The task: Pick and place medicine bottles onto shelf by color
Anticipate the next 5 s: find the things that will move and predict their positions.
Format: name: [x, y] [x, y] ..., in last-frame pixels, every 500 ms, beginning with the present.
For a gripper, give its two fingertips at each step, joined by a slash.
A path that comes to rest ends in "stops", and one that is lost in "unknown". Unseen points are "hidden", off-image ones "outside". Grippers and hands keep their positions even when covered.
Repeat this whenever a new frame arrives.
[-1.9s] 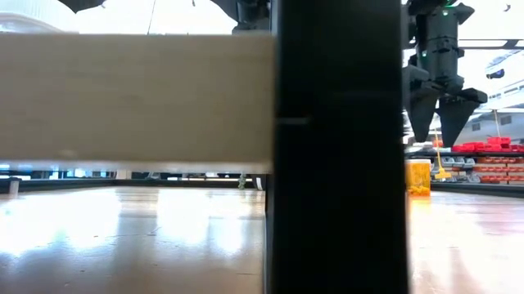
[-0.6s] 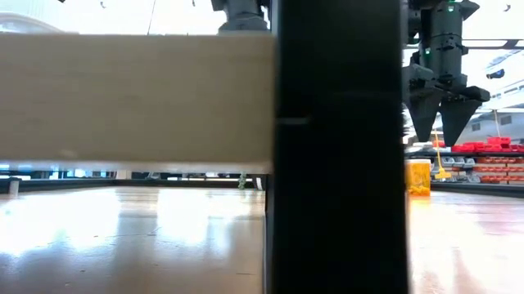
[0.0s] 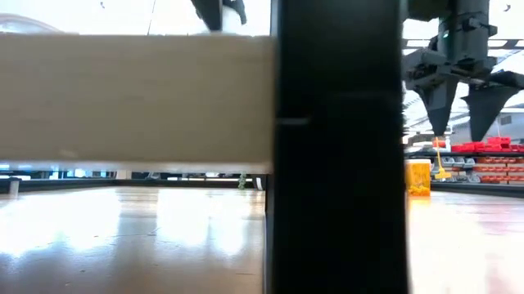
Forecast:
white labeled medicine bottle: [219, 34] [169, 11] [121, 3] [73, 6] [59, 18] stops
left gripper: [215, 33]/[244, 24] outside outside outside outside outside outside outside outside [268, 23]/[266, 37] [271, 23]/[269, 36]
right gripper: [439, 136]/[477, 142] [475, 126]/[509, 136] [489, 121]/[522, 133] [489, 119]/[520, 132] [489, 118]/[520, 131] [489, 118]/[519, 131] [489, 118]/[516, 131] [454, 121]/[484, 132] [419, 134]/[452, 140] [400, 152]/[435, 155] [397, 164]/[433, 166]

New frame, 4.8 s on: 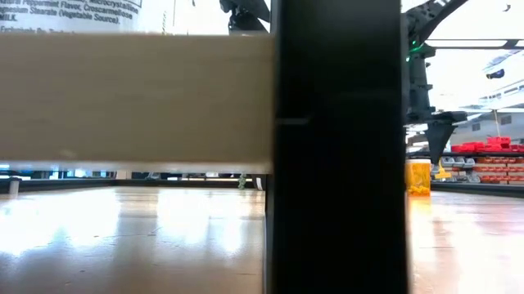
left gripper: [271, 23]/[269, 35] [271, 24]/[269, 36] [271, 25]/[268, 37] [270, 26]/[267, 38] [270, 25]/[267, 36] [244, 10]/[248, 19] [230, 3]/[230, 17] [209, 1]/[210, 12] outside outside outside
right gripper: [398, 163]/[435, 166] [396, 164]/[431, 166] [393, 164]/[423, 165] [378, 160]/[403, 162] [356, 151]/[381, 153] [342, 141]/[367, 142] [320, 126]/[345, 127] [304, 123]/[329, 124] [299, 124]/[323, 126] [299, 127]/[323, 128] [299, 130]/[323, 131]

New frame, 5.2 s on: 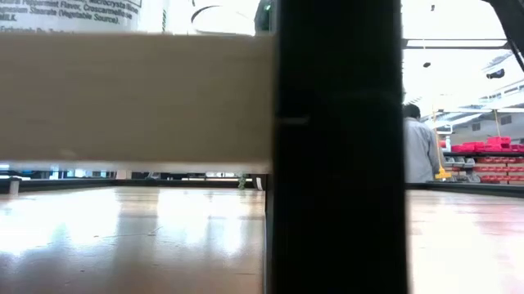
left gripper: outside [222, 1]/[220, 18] [250, 90]/[260, 98] [254, 116]/[264, 122] [256, 133]/[266, 138] [258, 143]/[267, 146] [259, 152]/[269, 155] [262, 157]/[272, 159] [264, 158]/[273, 159] [265, 158]/[274, 159] [269, 160]/[277, 161]
right gripper: [299, 131]/[323, 132] [315, 135]/[340, 136] [327, 135]/[356, 136] [333, 135]/[364, 136] [338, 136]/[369, 137] [341, 137]/[372, 139] stops

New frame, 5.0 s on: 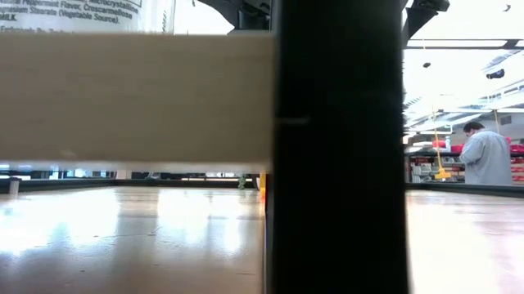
orange pill bottle: [271, 176] [273, 176] [266, 175] [257, 174] hidden hidden hidden [196, 42] [194, 23] [197, 11] [194, 18]
left gripper: [269, 160]/[277, 161] [269, 160]/[277, 161] [263, 159]/[271, 160] [247, 150]/[257, 151] [231, 130]/[241, 133] [211, 96]/[225, 100] [193, 69]/[209, 74] [185, 41]/[208, 47] [181, 12]/[213, 18] [189, 2]/[214, 2] [184, 13]/[213, 11]
right gripper: [344, 139]/[375, 140] [344, 139]/[375, 140] [344, 139]/[375, 140] [344, 139]/[375, 140] [344, 139]/[375, 140] [344, 139]/[375, 140] [344, 139]/[375, 140] [339, 136]/[370, 137] [333, 131]/[364, 133] stops

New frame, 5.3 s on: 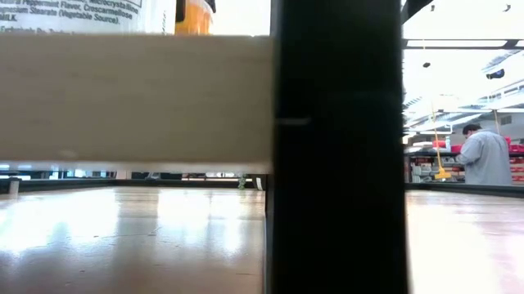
orange pill bottle: [192, 24] [193, 18] [197, 42] [192, 49] hidden hidden hidden hidden hidden hidden hidden
left gripper: [179, 21]/[213, 19] [180, 13]/[216, 10] [182, 37]/[209, 39] [178, 42]/[206, 45] [178, 54]/[205, 57] [177, 59]/[206, 62] [184, 49]/[210, 45] [192, 13]/[204, 15] outside outside outside
right gripper: [332, 131]/[363, 132] [332, 131]/[363, 132] [332, 131]/[363, 132] [332, 131]/[363, 132] [332, 131]/[363, 132] [332, 131]/[363, 132] [332, 131]/[363, 132] [332, 131]/[363, 132] [332, 131]/[363, 132] [325, 118]/[356, 119] outside

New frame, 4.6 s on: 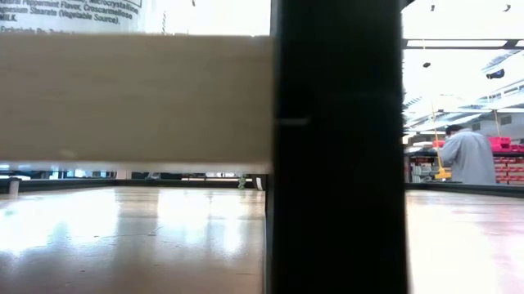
right gripper: [323, 114]/[355, 116] outside outside outside outside [378, 64]/[385, 72] [392, 106]/[399, 112] [397, 106]/[404, 112] [396, 93]/[403, 100] [396, 101]/[402, 107] [395, 107]/[402, 112]

